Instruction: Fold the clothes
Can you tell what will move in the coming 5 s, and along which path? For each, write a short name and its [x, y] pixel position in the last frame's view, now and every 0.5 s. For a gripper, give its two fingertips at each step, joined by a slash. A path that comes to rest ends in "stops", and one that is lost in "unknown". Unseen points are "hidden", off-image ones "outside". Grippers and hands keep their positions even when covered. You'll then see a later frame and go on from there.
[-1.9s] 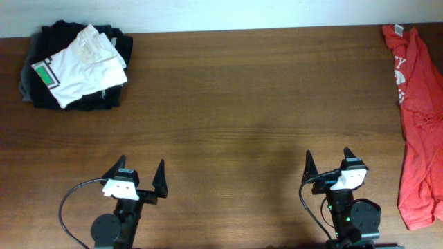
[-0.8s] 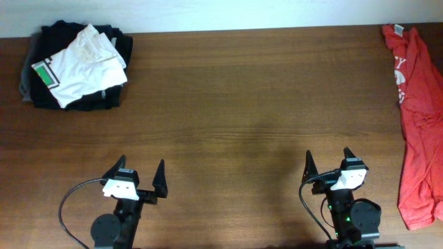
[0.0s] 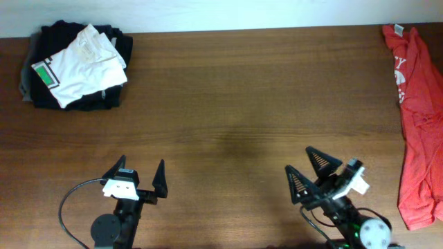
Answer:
red T-shirt: [424, 128] [424, 128] [424, 128] [424, 128] [424, 128] [424, 128] [424, 128] [424, 128] [424, 128] [397, 116] [325, 112]
robot's right gripper: [290, 166]/[309, 147] [340, 105]/[373, 115] [414, 49]/outside [406, 95]/[441, 106] [401, 100]/[426, 107] [393, 101]/[419, 109] [405, 107]/[409, 108] [410, 104]/[413, 105] [428, 84]/[428, 84] [305, 16]/[306, 16] [159, 74]/[191, 55]

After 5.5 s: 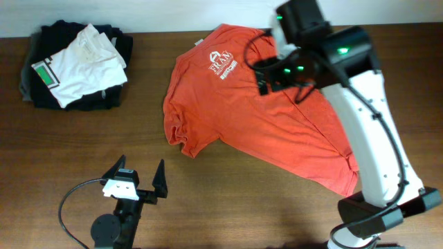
red T-shirt: [253, 109] [253, 109] [253, 109] [253, 109] [253, 109] [253, 109] [253, 109] [253, 109] [252, 109] [210, 119] [206, 121]
robot's left gripper: [124, 156]/[161, 160] [124, 156]/[160, 160] [152, 154]/[184, 174] [144, 138]/[178, 153] [148, 123]/[176, 117] [147, 116]/[175, 108] [159, 106]/[191, 108] [160, 124]/[190, 125] [172, 126]/[172, 126] [121, 143]/[121, 143] [102, 158]/[126, 137]
robot's right gripper: [263, 82]/[302, 72] [337, 106]/[378, 119] [327, 146]/[360, 166] [324, 147]/[356, 168] [324, 147]/[356, 168] [324, 147]/[356, 168] [324, 147]/[356, 168] [324, 147]/[356, 168] [324, 147]/[356, 168] [324, 147]/[356, 168] [314, 148]/[346, 167]

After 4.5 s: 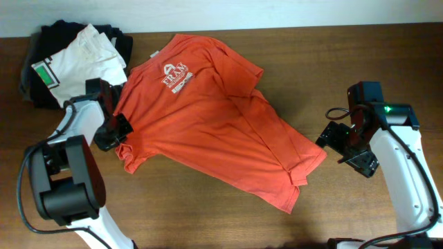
red T-shirt: [210, 119] [206, 121] [206, 121] [206, 121] [209, 121] [221, 124] [224, 129] stops
robot's left gripper: [121, 143]/[121, 143] [102, 158]/[126, 137] [103, 157]/[127, 137] [103, 157]/[127, 136] stops
robot's right gripper: [324, 147]/[356, 168] [314, 148]/[346, 167] [296, 175]/[316, 186] [295, 181]/[306, 187] [304, 182]/[304, 182] [401, 83]/[404, 86] [373, 84]/[405, 108] [308, 135]/[346, 146] [277, 206]/[305, 211] [272, 205]/[297, 213] [280, 206]/[281, 207]

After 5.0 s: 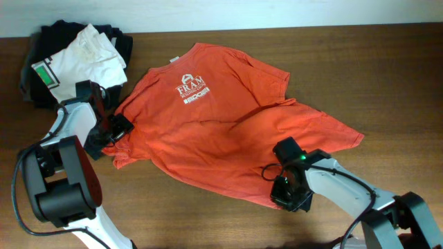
red T-shirt: [224, 129] [223, 122] [231, 122] [235, 122] [235, 122] [235, 122] [235, 122] [239, 131] [244, 113] [221, 69] [239, 88]
robot's left gripper: [104, 154]/[128, 134] [109, 153]/[134, 134] [116, 148]/[143, 130] [123, 158]/[152, 146] [123, 165]/[141, 158] [135, 167]/[147, 163] [132, 151]/[132, 151] [102, 136]/[102, 136] [124, 61]/[124, 61] [49, 17]/[49, 17] [98, 61]/[98, 61]
robot's right gripper: [280, 206]/[281, 207] [304, 185]/[305, 186] [356, 176]/[356, 176] [354, 176]/[355, 176] [354, 176]/[354, 177] [354, 176]/[354, 177] [357, 168]/[357, 168] [380, 150]/[381, 151] [356, 57]/[356, 57] outside [391, 50]/[391, 50]

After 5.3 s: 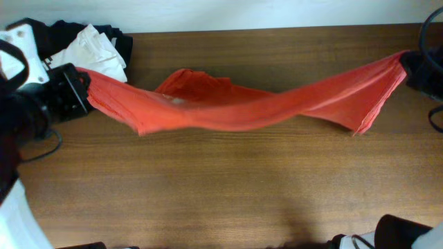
red T-shirt: [249, 100] [244, 76] [227, 43] [248, 102] [247, 117] [246, 130] [247, 137] [249, 144] [250, 146] [250, 143] [248, 141]
robot's left gripper: [91, 74]/[91, 74] outside outside [112, 64]/[112, 64] [97, 95]/[97, 95] [106, 152]/[106, 152] [126, 188]/[126, 188] [117, 179]/[117, 179] [125, 174]/[125, 174] [129, 168]/[129, 168] [124, 162]/[124, 162]
robot's right gripper: [403, 56]/[403, 56] outside [429, 29]/[429, 29] [381, 67]/[381, 67] [390, 98]/[392, 98] [385, 136]/[385, 137] [384, 162]/[385, 162] [367, 181]/[367, 181] [388, 181]/[388, 181] [393, 196]/[393, 196] [388, 188]/[389, 188]

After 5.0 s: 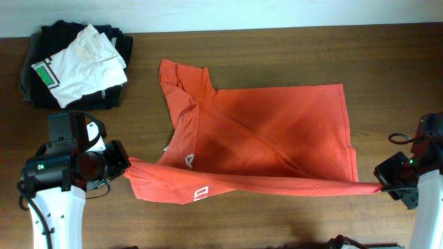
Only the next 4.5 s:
robot's left gripper: [124, 162]/[124, 162] [124, 153]/[124, 153] [140, 147]/[140, 147] [138, 135]/[140, 134] [132, 145]/[155, 135] [162, 124]/[190, 125] [167, 132]/[186, 134] [175, 127]/[175, 127] [168, 132]/[178, 133] [176, 135]/[176, 135]
robot's right gripper: [388, 188]/[389, 188] [381, 175]/[381, 175] [377, 154]/[377, 154] [369, 154]/[373, 158] [337, 141]/[365, 164] [300, 145]/[332, 157] stops

